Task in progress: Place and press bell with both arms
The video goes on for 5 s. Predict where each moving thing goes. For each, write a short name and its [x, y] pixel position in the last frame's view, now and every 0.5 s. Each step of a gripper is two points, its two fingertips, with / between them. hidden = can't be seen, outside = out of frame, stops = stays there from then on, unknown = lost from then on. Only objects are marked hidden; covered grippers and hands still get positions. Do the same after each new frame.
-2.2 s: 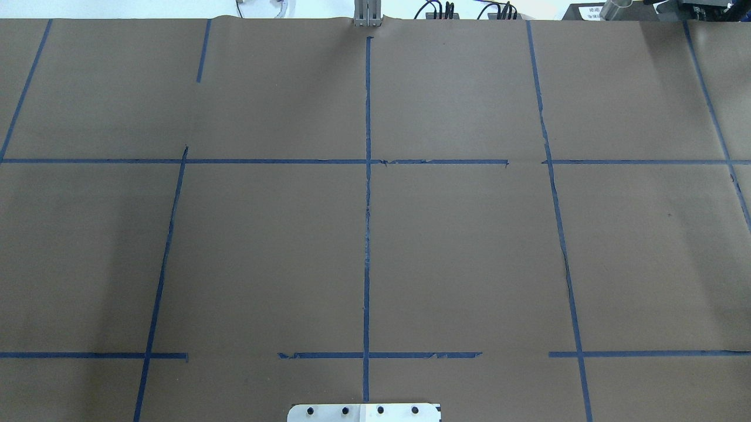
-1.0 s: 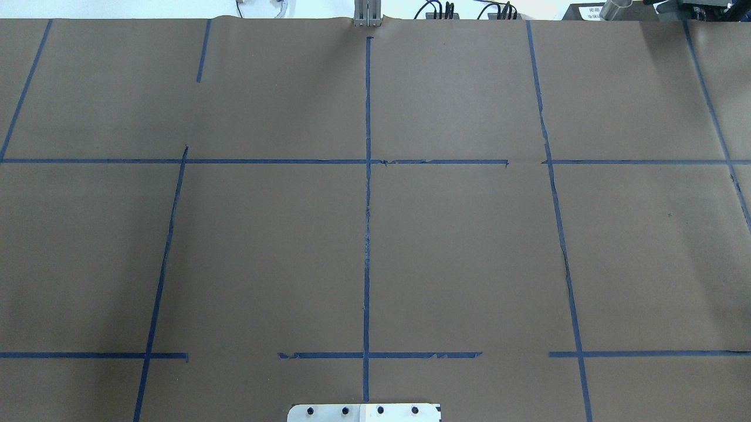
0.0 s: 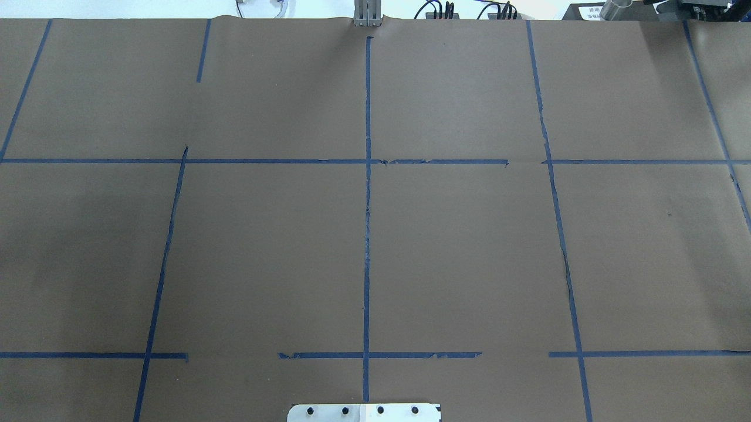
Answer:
light blue bell: hidden hidden hidden hidden hidden hidden hidden hidden hidden [99, 177] [218, 171]
robot's left gripper: outside outside outside outside outside outside outside outside outside [73, 173]/[108, 176] [222, 174]/[256, 173]

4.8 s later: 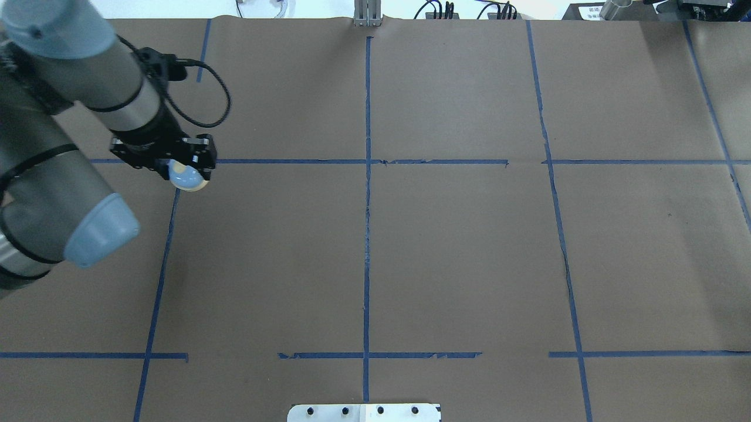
light blue bell: [188, 173] [277, 167] [348, 175] [366, 180] [361, 180] stops
robot's left gripper: [175, 173]/[210, 173] [292, 169]/[325, 166] [351, 181]/[379, 177] [352, 188]/[385, 183] [341, 173]/[383, 167] [263, 145]/[308, 145] [107, 115]/[153, 123] outside/[4, 128] outside outside outside
robot's right gripper: outside outside outside outside outside outside outside [629, 149]/[676, 150] [456, 159]/[505, 167] [353, 149]/[397, 159] [345, 154]/[370, 159]

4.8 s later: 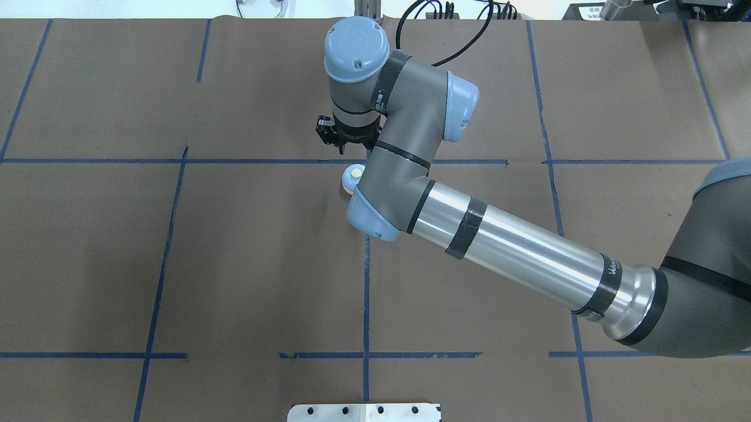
robot's right gripper: [340, 148]/[377, 155] [357, 169]/[360, 169] [359, 173]/[359, 173] [358, 171]/[358, 171] [358, 173]/[358, 173] [352, 157]/[352, 157] [381, 126]/[395, 129] [482, 104]/[529, 105] [619, 111]/[664, 103] outside outside

